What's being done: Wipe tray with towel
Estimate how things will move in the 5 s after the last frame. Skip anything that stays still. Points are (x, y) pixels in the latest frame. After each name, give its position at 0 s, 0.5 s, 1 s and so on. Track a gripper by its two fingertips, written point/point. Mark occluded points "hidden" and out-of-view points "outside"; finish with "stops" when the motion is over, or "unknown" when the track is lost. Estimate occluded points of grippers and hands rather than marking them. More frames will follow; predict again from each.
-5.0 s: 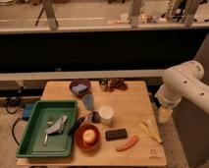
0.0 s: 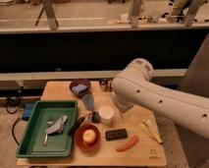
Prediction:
robot's right gripper: (124, 122)/(109, 98) (116, 122)/(100, 99) (105, 119)/(94, 105) (98, 116)/(91, 110) (90, 116)/(88, 114) (85, 116)/(83, 114) (79, 116)/(76, 114) (73, 118)/(71, 116) (66, 120)/(64, 119) (60, 123)/(57, 122) (51, 126)/(48, 125)

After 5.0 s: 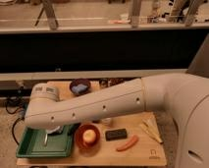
robot's right gripper: (51, 126)/(48, 125) (47, 128)/(44, 127) (48, 129)/(45, 128) (48, 129)/(45, 128) (48, 128)/(46, 127) (47, 126)/(45, 125) (47, 125)/(44, 124) (46, 125)/(43, 124) (44, 126)/(41, 125) (40, 128)/(38, 127) (41, 129)/(39, 128)

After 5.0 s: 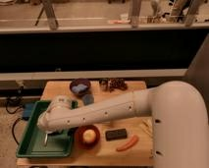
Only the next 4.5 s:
robot's right gripper: (41, 129)/(39, 128) (41, 131)/(39, 130) (43, 133)/(41, 132) (46, 135)/(44, 134) (52, 135)/(50, 134) (59, 132)/(57, 131) (60, 131)/(58, 130) (61, 130)/(59, 129) (60, 131)/(58, 130) (65, 132)/(59, 129)

